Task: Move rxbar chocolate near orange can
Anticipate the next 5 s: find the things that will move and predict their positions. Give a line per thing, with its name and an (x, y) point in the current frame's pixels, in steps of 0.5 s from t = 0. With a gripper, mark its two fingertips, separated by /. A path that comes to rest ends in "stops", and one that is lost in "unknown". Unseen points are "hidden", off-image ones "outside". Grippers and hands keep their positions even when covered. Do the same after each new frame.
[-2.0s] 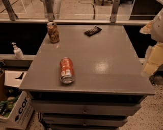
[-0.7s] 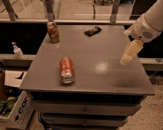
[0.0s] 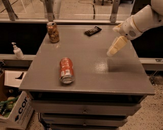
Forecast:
robot gripper: (109, 55)/(110, 47) (106, 53)/(107, 46) (102, 52)/(104, 45) (98, 50)/(101, 43) (92, 45)/(96, 39) (90, 41)/(93, 35) (87, 37)/(90, 32) (86, 36)/(89, 30) (86, 35)/(89, 30) (88, 34)/(90, 30) (90, 34)/(91, 31)

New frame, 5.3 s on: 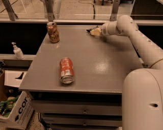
black chocolate rxbar: (94, 30) (97, 30) (97, 28) (85, 31) (75, 35) (66, 39) (59, 39) (60, 39) (60, 39) (61, 39) (62, 40)
robot gripper: (91, 33)/(91, 31) (94, 32)/(95, 30) (94, 30)/(94, 28) (83, 35)/(84, 32) (74, 39)/(74, 36) (65, 43)/(65, 40) (59, 43)/(59, 40) (59, 43)/(59, 40) (60, 43)/(59, 40) (60, 43)/(59, 39) (60, 44)/(60, 39)

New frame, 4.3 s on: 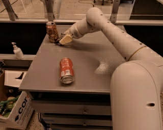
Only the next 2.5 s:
robot gripper: (60, 43)/(59, 40) (60, 44)/(60, 39) (61, 45)/(60, 38) (62, 45)/(61, 38) (64, 45)/(64, 38) (74, 43)/(74, 36)

